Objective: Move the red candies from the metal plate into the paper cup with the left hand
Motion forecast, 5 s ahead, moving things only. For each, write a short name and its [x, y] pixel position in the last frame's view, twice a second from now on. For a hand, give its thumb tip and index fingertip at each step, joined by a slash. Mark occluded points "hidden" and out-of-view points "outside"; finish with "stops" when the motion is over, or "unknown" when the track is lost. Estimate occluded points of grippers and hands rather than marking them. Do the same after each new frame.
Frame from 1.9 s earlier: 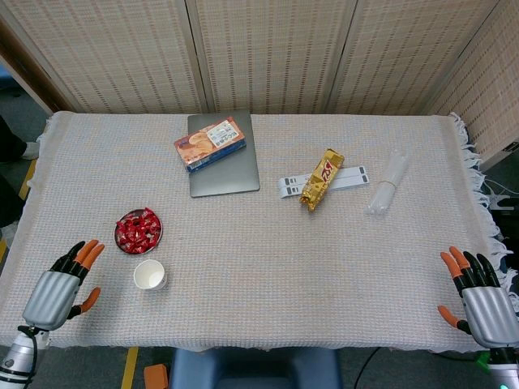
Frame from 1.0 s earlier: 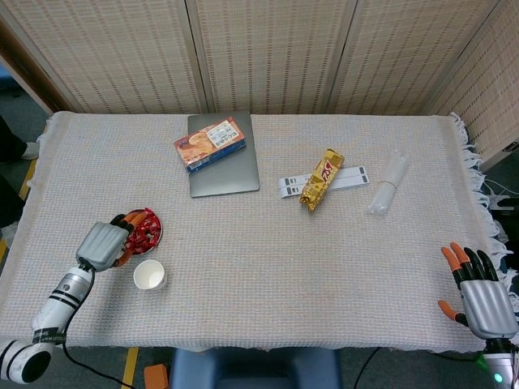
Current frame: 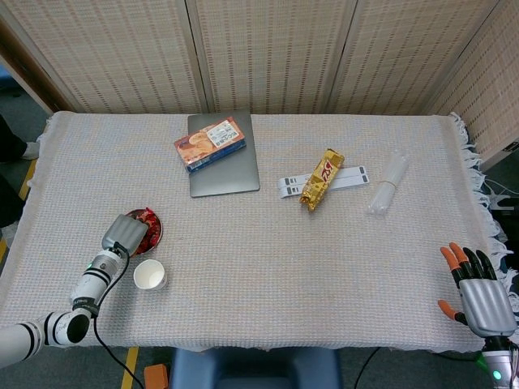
left robot hand: [143, 243]/[151, 229] [144, 243]/[151, 231] [145, 243]/[151, 232] [145, 241]/[151, 231] [148, 239]/[152, 229] [147, 237]/[152, 229] [143, 237]/[148, 228] [146, 253]/[152, 243] [154, 264]/[162, 250] [148, 259]/[165, 233] [123, 244]/[139, 210]
right robot hand: [440, 301]/[441, 248] [440, 301]/[441, 249] [440, 302]/[441, 249] [439, 302]/[441, 249] [439, 301]/[440, 248] [440, 301]/[440, 248] [438, 302]/[440, 249] [434, 305]/[434, 253] stops

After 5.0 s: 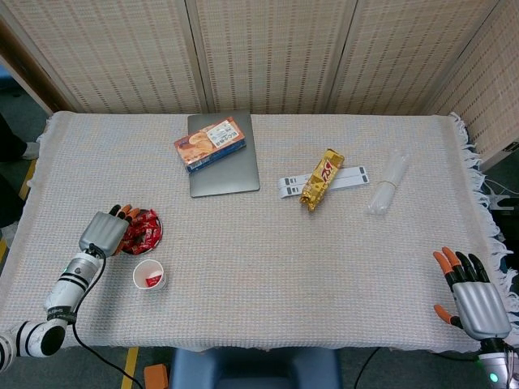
red wrapped candy: hidden hidden hidden hidden hidden hidden [139, 241] [134, 265] [142, 268] [149, 270] [151, 274]
left robot hand: [123, 244]/[139, 210] [124, 243]/[134, 217] [130, 241]/[138, 223] [132, 241]/[138, 228] [132, 240]/[137, 229] [135, 241]/[139, 231] [139, 246]/[144, 233] [132, 271]/[138, 257] [139, 275]/[145, 262] [145, 278]/[152, 264] [145, 276]/[157, 260]
right robot hand: [435, 306]/[435, 253] [435, 305]/[435, 253] [435, 305]/[434, 252] [435, 305]/[434, 252] [435, 305]/[434, 252] [434, 306]/[433, 253] [432, 308]/[430, 255] stops

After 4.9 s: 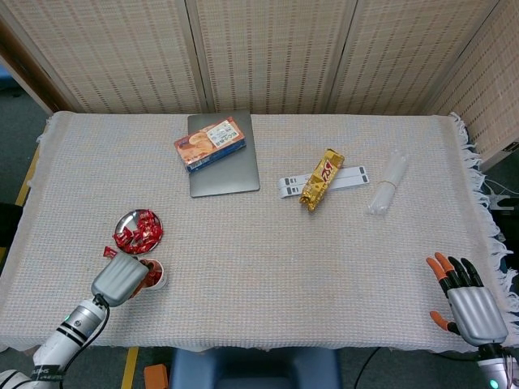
red wrapped candy: [151, 225] [151, 225] [151, 225] [152, 229] [150, 233] hidden hidden [143, 242] [140, 261] [150, 271] [153, 271]
left robot hand: [146, 280]/[157, 266] [143, 260]/[155, 238] [141, 245]/[153, 217] [144, 248]/[155, 224] [145, 247]/[155, 228] [145, 245]/[151, 228] [144, 241]/[150, 225] [144, 244]/[149, 228] [139, 266]/[145, 250] [147, 277]/[155, 261] [151, 276]/[158, 261]

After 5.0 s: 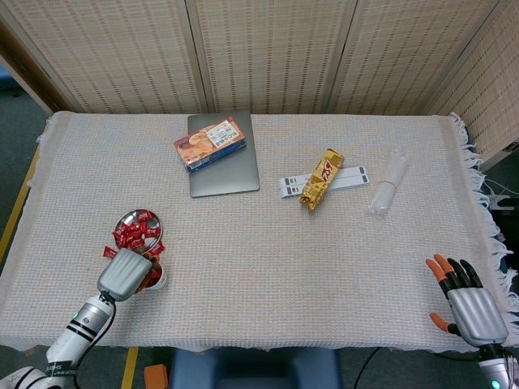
white paper cup: [150, 276] [150, 276] [150, 276] [150, 276] [150, 276] [150, 276] [150, 276] [150, 276] [152, 277] [176, 267] [192, 247]
red wrapped candy: [153, 280] [153, 280] [153, 280] [153, 280] [153, 280] [153, 280] [153, 280] [153, 280] [155, 281] [180, 271] [196, 250]
red wrapped candy: [150, 276] [150, 276] [150, 276] [150, 276] [150, 276] [149, 277] [148, 278] [148, 278] [149, 279] [173, 269] [189, 249]
red wrapped candy: [153, 271] [156, 273] [155, 273] [155, 273] [155, 273] [155, 273] [155, 273] [155, 273] [158, 276] [184, 267] [199, 245]
left robot hand: [151, 276]/[158, 261] [150, 278]/[161, 261] [150, 277]/[161, 259] [149, 277]/[163, 258] [148, 282]/[165, 260] [141, 287]/[159, 261] [137, 290]/[157, 259] [138, 291]/[159, 254] [144, 289]/[160, 261] [170, 277]/[184, 253] [186, 257]/[200, 232]

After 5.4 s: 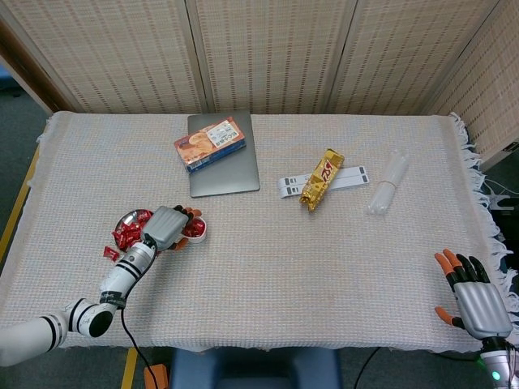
red wrapped candy: [111, 253] [111, 253] [111, 253] [111, 253] [113, 255] [117, 254] [143, 240] [183, 221] hidden [184, 226] [184, 226]
left robot hand: [187, 240]/[200, 213] [167, 243]/[184, 207] [121, 254]/[130, 221] [103, 269]/[110, 244] [108, 266]/[113, 246] [114, 261]/[117, 244] [140, 246]/[144, 229] [178, 226]/[185, 208] [188, 235]/[203, 211] [173, 254]/[182, 236] [154, 265]/[166, 246]
right robot hand: [436, 308]/[435, 254] [434, 310]/[432, 256] [431, 313]/[428, 259] [429, 316]/[424, 263] [428, 316]/[424, 262] [429, 314]/[425, 260] [431, 311]/[428, 258] [434, 309]/[433, 255] [433, 310]/[431, 256] [431, 315]/[428, 261] [429, 318]/[425, 264]

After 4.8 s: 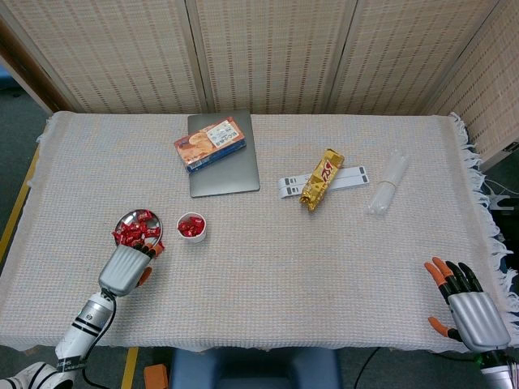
red wrapped candy: [157, 249] hidden hidden hidden hidden hidden hidden hidden hidden [192, 226] [192, 226]
left robot hand: [150, 268]/[161, 248] [160, 259]/[174, 243] [161, 256]/[172, 244] [157, 254]/[166, 245] [152, 253]/[160, 246] [151, 248]/[159, 240] [185, 229]/[195, 218] [201, 227]/[214, 211] [179, 233]/[192, 210] [139, 243]/[150, 215] [131, 251]/[142, 224]
right robot hand: [429, 318]/[425, 263] [429, 318]/[425, 264] [430, 318]/[426, 263] [430, 317]/[426, 263] [429, 317]/[425, 263] [429, 317]/[425, 263] [432, 313]/[429, 259] [434, 310]/[433, 256] [434, 312]/[432, 258] [430, 316]/[427, 262] [427, 318]/[423, 265]

